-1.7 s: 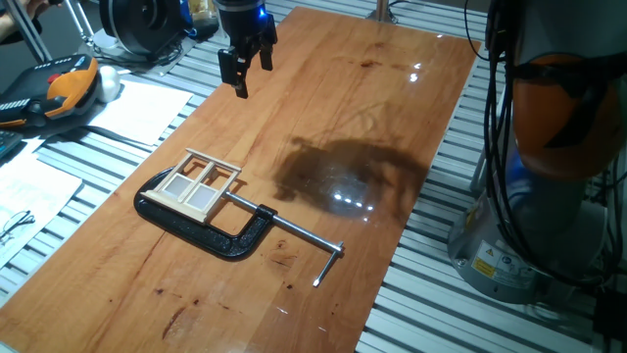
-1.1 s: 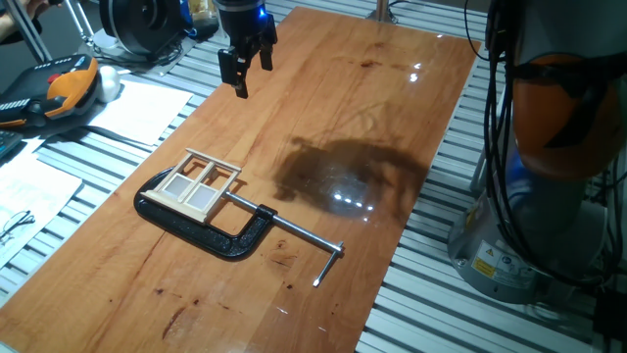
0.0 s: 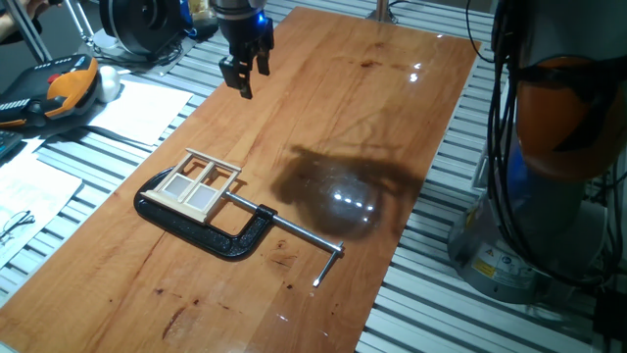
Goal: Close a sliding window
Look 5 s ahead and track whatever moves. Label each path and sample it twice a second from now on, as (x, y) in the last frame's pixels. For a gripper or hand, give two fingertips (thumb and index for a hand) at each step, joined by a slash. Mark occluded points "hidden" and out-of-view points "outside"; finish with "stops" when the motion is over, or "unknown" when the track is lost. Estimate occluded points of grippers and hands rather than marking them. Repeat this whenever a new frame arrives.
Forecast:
human hand: (42, 7)/(48, 1) (42, 8)/(48, 2) (41, 10)/(47, 4) (36, 14)/(41, 7) (32, 17)/(35, 10) (31, 19)/(34, 11) (32, 20)/(38, 11) (33, 15)/(43, 7) (32, 10)/(42, 3) (34, 10)/(43, 3) (38, 11)/(46, 4)
gripper: (246, 95)/(263, 73) (248, 95)/(257, 84) (248, 101)/(248, 100) (238, 115)/(238, 115) (221, 127)/(221, 127) (215, 133)/(215, 133) (215, 138)/(215, 138) (215, 138)/(215, 138) (216, 138)/(216, 138) (216, 143)/(216, 143) (205, 155)/(205, 155)

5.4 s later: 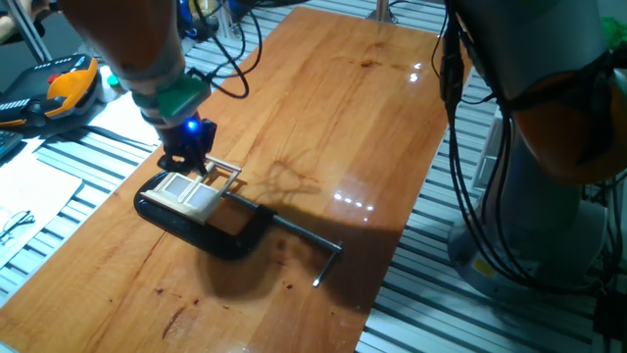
human hand: (41, 12)/(48, 4) (43, 18)/(50, 9) (44, 21)/(53, 11) (44, 22)/(53, 11) (44, 22)/(53, 12) (45, 22)/(55, 10) (47, 21)/(57, 9) stops
gripper: (199, 171)/(199, 171) (198, 177)/(198, 177) (199, 185)/(199, 185) stops

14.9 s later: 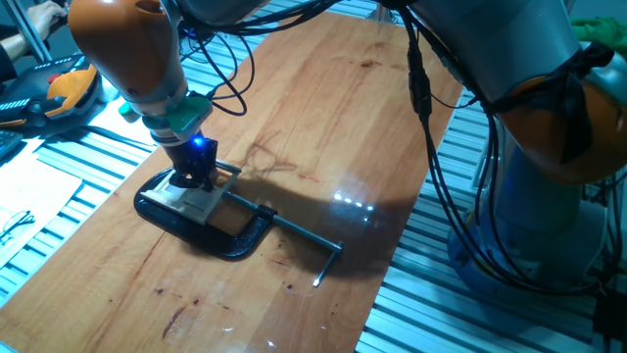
wooden sliding window sash: (193, 188) (194, 187) (194, 187) (194, 187) (195, 186) (195, 186) (196, 185) (197, 184) (198, 182) (201, 179) (203, 176)
gripper: (205, 187)/(205, 187) (205, 186)/(205, 186) (205, 186)/(205, 186) (206, 186)/(206, 186) (207, 186)/(207, 186) (207, 185)/(207, 185) (207, 185)/(207, 185) (208, 183)/(208, 183) (210, 180)/(210, 180) (212, 177)/(212, 177) (214, 175)/(214, 175)

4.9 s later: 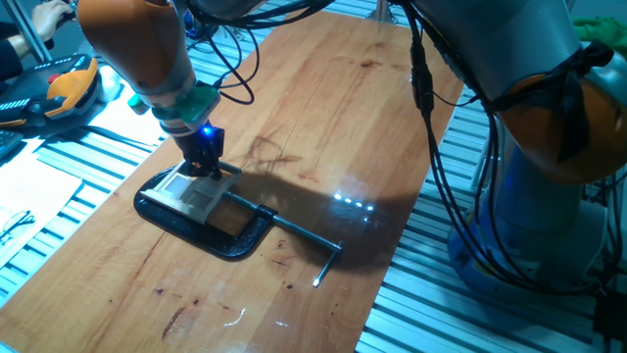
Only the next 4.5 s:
human hand: (59, 23)/(73, 13) (58, 22)/(72, 13) (53, 22)/(65, 12) (47, 23)/(57, 14) stops
gripper: (213, 175)/(213, 175) (214, 174)/(214, 174) (208, 173)/(208, 173) (199, 195)/(199, 195) (197, 196)/(197, 196) (198, 196)/(198, 196) (200, 195)/(200, 195) stops

